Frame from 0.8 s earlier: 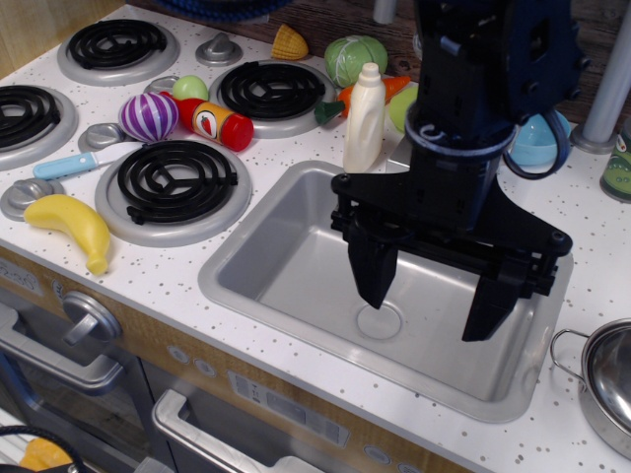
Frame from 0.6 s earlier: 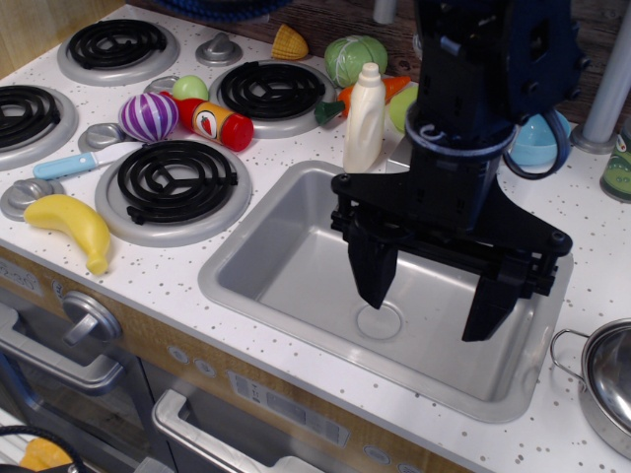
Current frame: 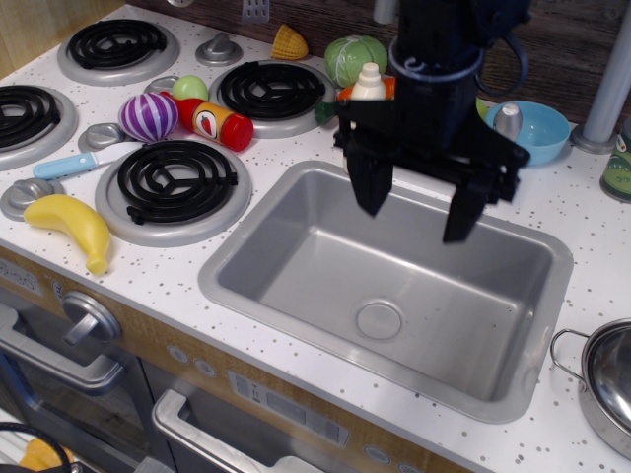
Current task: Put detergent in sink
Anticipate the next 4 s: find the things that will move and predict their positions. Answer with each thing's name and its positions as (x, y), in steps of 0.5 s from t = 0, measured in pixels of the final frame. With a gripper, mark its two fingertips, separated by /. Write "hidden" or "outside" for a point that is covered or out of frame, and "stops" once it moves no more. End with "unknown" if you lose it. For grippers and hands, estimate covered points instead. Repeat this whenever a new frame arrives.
cream detergent bottle: (365, 122) (365, 122) (365, 122) (374, 116) (380, 111) (370, 137) (361, 162) (352, 188) (363, 265)
black robot gripper: (371, 214)/(452, 241) (368, 138)/(435, 162) (352, 91)/(409, 113) (349, 101)/(399, 123) (351, 101)/(397, 120) (344, 125)/(391, 143) (337, 149)/(384, 166) (330, 173)/(377, 189) (339, 260)/(382, 274)

